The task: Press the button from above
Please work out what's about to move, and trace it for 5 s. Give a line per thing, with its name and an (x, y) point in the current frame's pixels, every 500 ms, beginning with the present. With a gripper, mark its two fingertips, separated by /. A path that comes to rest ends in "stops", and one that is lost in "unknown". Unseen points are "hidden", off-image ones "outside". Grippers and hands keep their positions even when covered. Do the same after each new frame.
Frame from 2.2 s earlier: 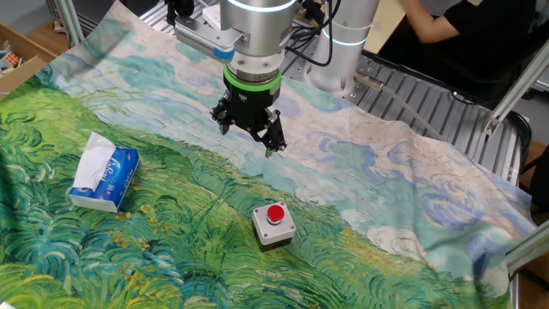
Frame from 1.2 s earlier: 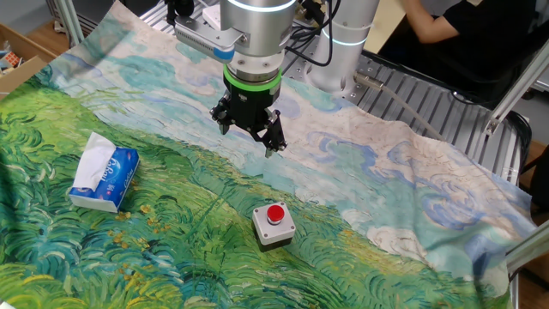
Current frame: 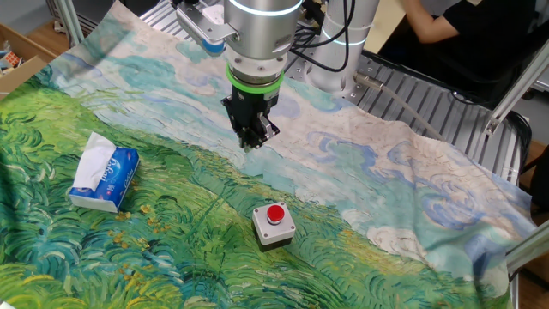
gripper: (251, 151)/(242, 141) (247, 146)/(247, 146) (254, 150)/(254, 150) (272, 159)/(272, 159) (279, 164)/(279, 164) (293, 170)/(293, 170) (291, 177)/(291, 177) (289, 189)/(289, 189) (287, 194)/(287, 194) (285, 197)/(285, 197) (280, 202)/(280, 202)

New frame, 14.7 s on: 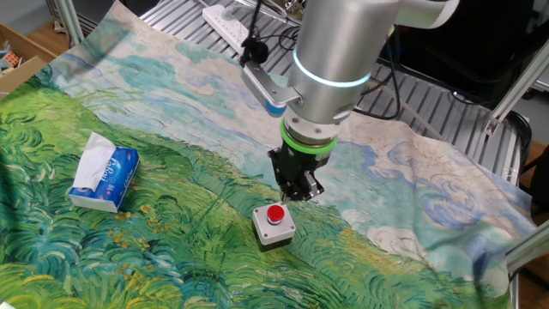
gripper: (287, 200)/(287, 200) (288, 199)/(288, 199) (288, 200)/(288, 200) (288, 199)/(288, 199) (294, 207)/(294, 207) (288, 221)/(288, 221) (275, 210)/(275, 210) (282, 202)/(282, 202) (280, 208)/(280, 208) stops

